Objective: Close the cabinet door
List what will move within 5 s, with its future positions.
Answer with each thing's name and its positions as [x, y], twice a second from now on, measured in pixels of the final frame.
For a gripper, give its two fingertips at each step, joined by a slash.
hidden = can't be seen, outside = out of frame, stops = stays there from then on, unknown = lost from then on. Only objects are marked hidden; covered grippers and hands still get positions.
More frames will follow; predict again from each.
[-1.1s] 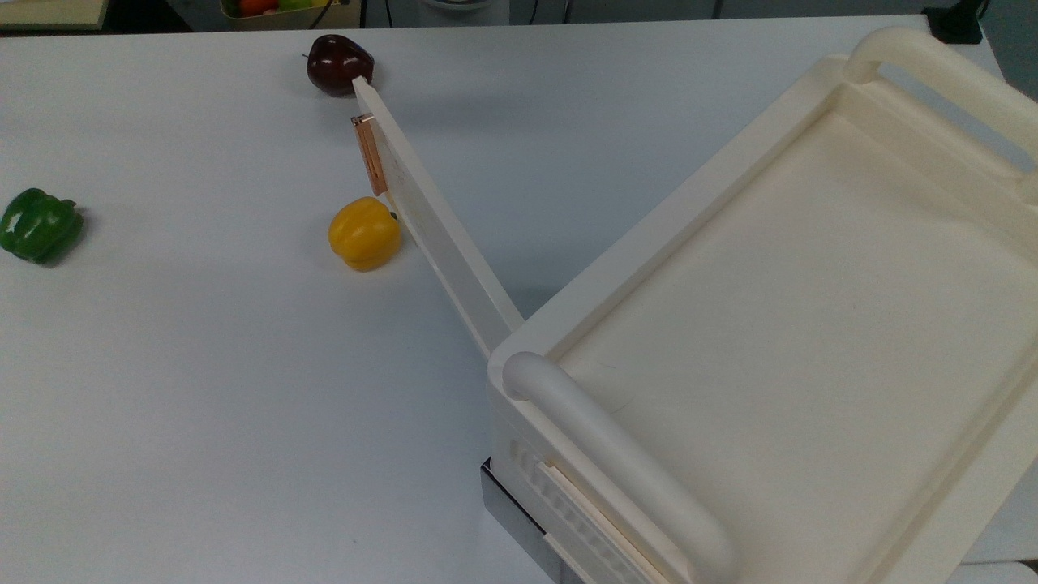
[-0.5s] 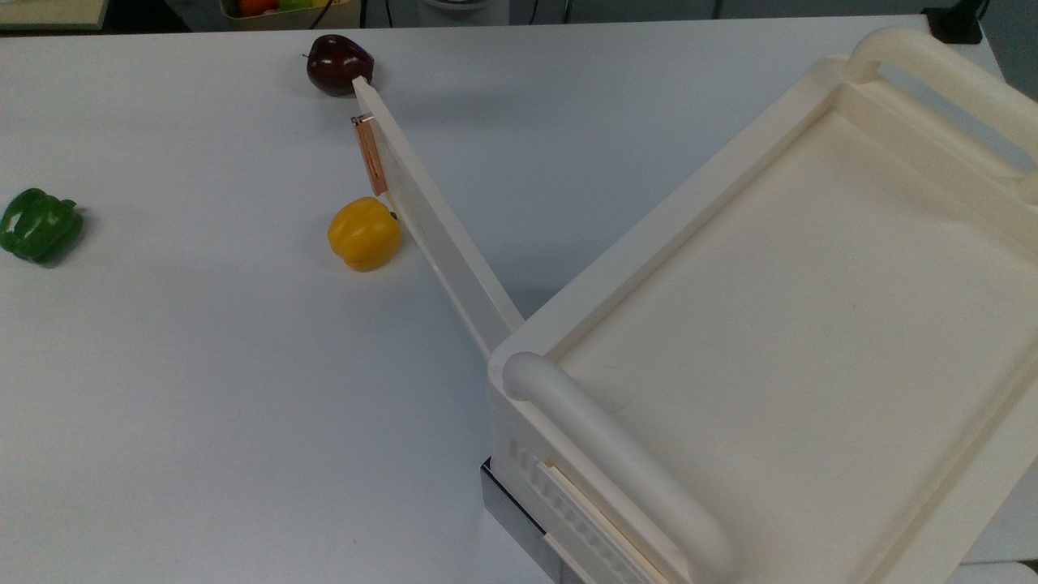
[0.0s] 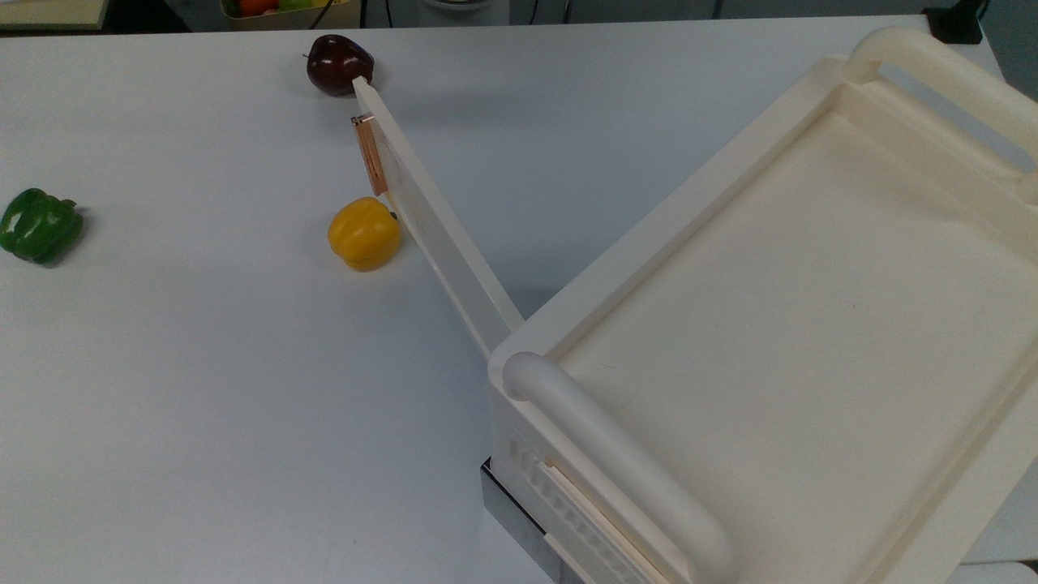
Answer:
black robot gripper: outside outside outside outside outside outside outside outside [312, 17]/[320, 16] [266, 39]/[274, 38] [217, 94]/[228, 96]

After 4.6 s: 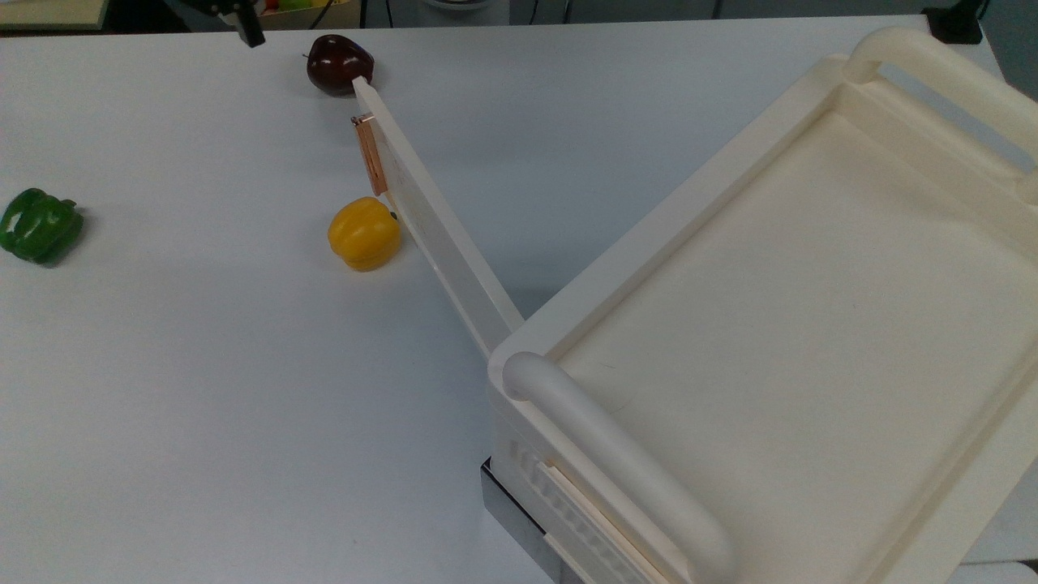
white cabinet door with copper handle: [438, 229] [438, 229] [438, 229] [442, 226] [459, 221] [518, 210] [619, 228] hidden hidden hidden hidden
black robot gripper: [251, 44]/[259, 42] [206, 110]/[218, 112] [208, 160]/[223, 163] [278, 200]/[293, 202] [355, 228]/[370, 230] [446, 219]/[461, 221] [605, 201]/[618, 204] [666, 182]/[679, 185] [679, 149]/[692, 153] [572, 83]/[583, 85] outside

